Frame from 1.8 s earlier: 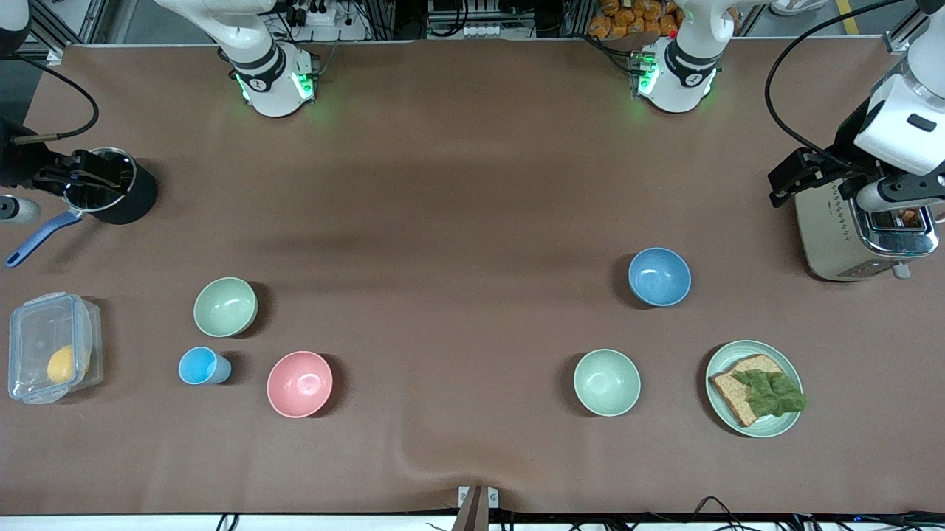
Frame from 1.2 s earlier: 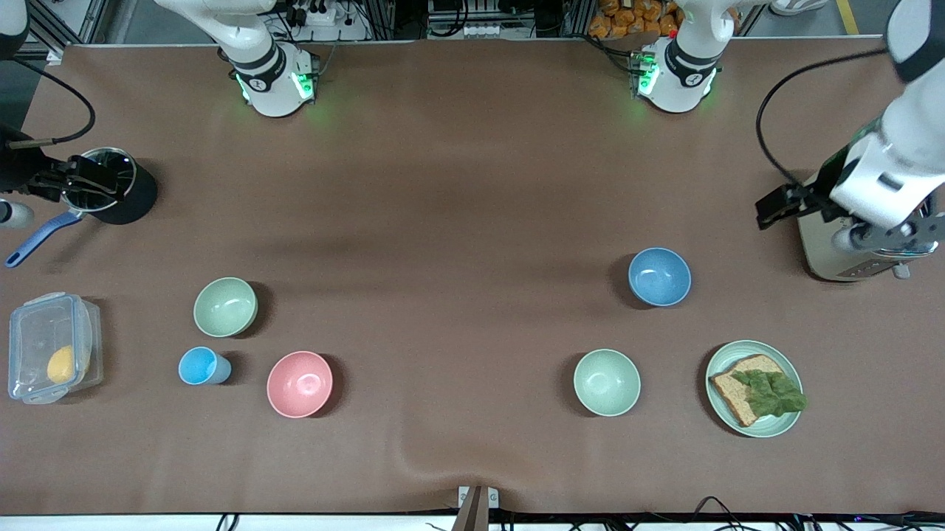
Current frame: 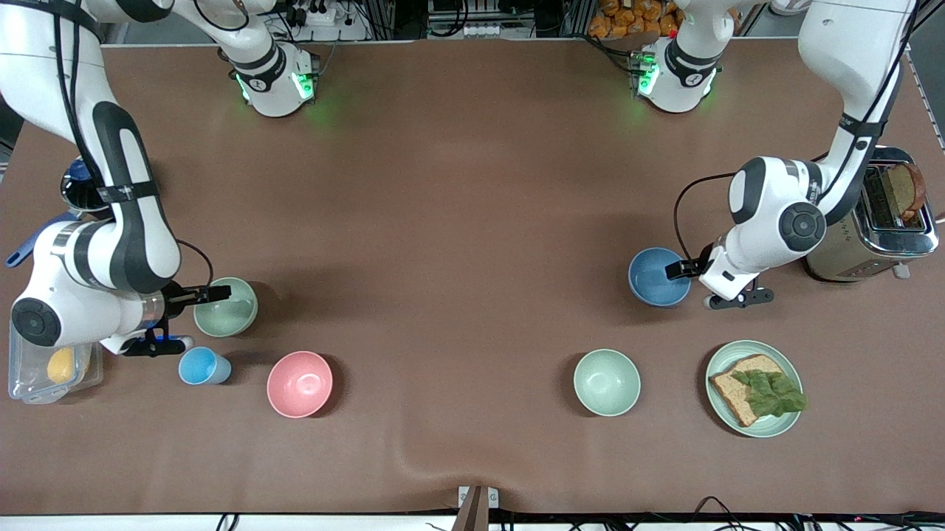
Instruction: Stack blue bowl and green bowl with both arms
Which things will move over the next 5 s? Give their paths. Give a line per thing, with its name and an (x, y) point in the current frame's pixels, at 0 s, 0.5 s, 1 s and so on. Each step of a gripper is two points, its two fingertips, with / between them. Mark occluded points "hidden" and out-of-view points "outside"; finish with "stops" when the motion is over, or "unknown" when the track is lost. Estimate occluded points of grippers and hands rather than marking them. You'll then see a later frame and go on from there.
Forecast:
green bowl: (224, 307) (224, 307) (224, 307) (264, 301) (303, 294) (355, 293) (418, 295) (451, 291) stops
blue bowl: (659, 277) (659, 277) (659, 277) (668, 280) (677, 282) (679, 282) (667, 280) (649, 279) (634, 278) (621, 276) (569, 279)
robot's left gripper: (672, 277)/(710, 271) (672, 278)/(701, 274) (683, 278)/(685, 277) (687, 286)/(689, 285) (703, 288)/(705, 288) (714, 281)/(716, 281) (698, 279)/(701, 279) (680, 277)/(682, 276) (658, 273)/(661, 273) (656, 273)/(658, 273) (596, 269)/(598, 268)
robot's right gripper: (190, 294)/(228, 291) (188, 303)/(224, 299) (200, 303)/(225, 300) (214, 299)/(216, 299) (251, 292)/(253, 292) (329, 290)/(331, 291) (404, 282)/(406, 283) (434, 274)/(436, 276) (429, 271)/(440, 280) (413, 273)/(433, 305) (386, 289)/(401, 324)

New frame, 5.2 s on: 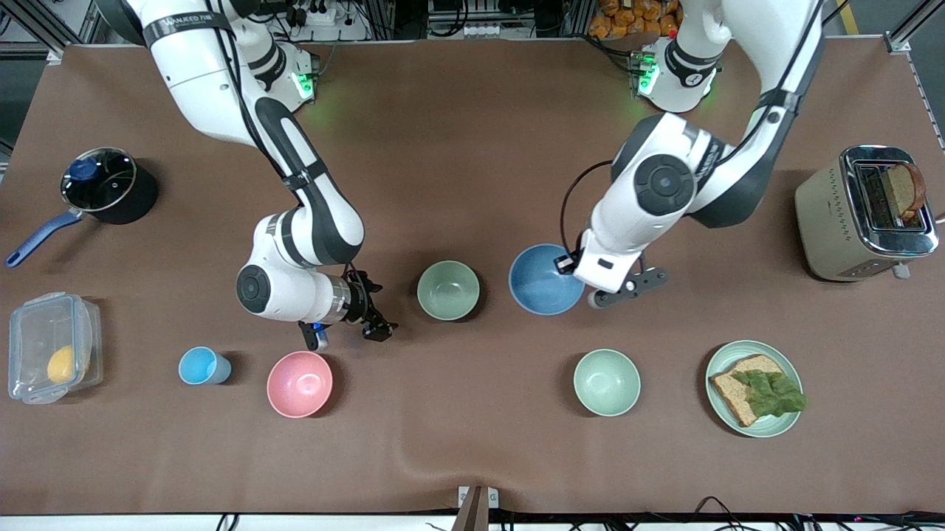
blue bowl: (546, 280) (513, 294) (479, 304) (463, 306) (457, 306) (456, 305) (454, 303) (452, 298) (449, 293) stops
robot's left gripper: (575, 270)/(577, 269) (537, 282)/(539, 281) (501, 291)/(502, 290) (485, 295)/(486, 294) (480, 297)/(482, 296) (480, 300)/(482, 299) (477, 290)/(479, 289) (471, 282)/(473, 281) (472, 280)/(474, 279) (456, 279)/(476, 268) (500, 304)/(537, 280)
robot's right gripper: (381, 290)/(395, 326) (393, 292)/(405, 328) (404, 290)/(414, 325) (408, 284)/(418, 319) (400, 287)/(411, 322) (397, 289)/(407, 324) (397, 289)/(407, 324) (396, 289)/(407, 324) (399, 287)/(410, 322) (403, 285)/(414, 319) (407, 283)/(419, 318)

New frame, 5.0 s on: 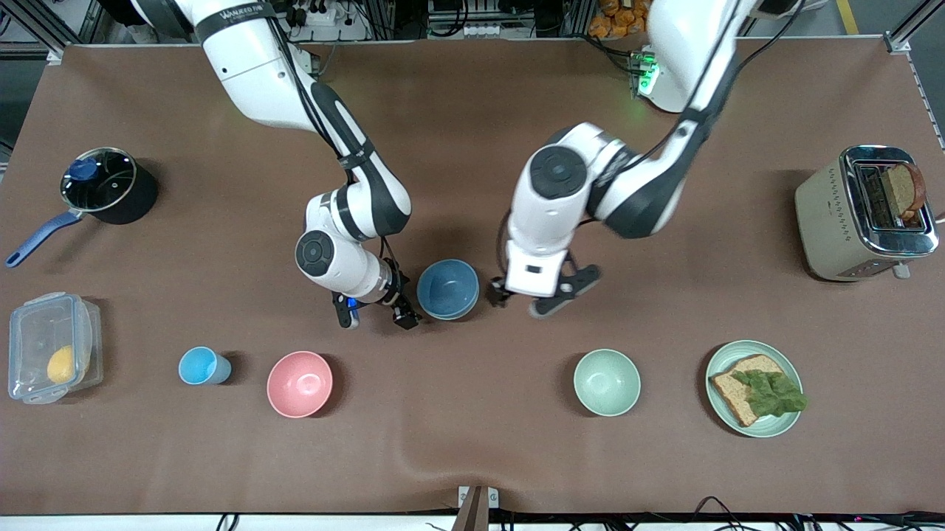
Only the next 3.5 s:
robot's left gripper: (500, 304)/(537, 280) (675, 298)/(726, 278) (778, 273)/(841, 263) (792, 251)/(858, 243) (795, 227)/(858, 219) (812, 213)/(875, 205) (807, 197)/(870, 189) (804, 191)/(866, 184)
robot's right gripper: (407, 283)/(419, 318) (409, 283)/(420, 318) (406, 284)/(418, 319) (377, 289)/(394, 321) (264, 283)/(295, 306) (138, 253)/(181, 262) (101, 216)/(155, 219) (92, 214)/(148, 218)

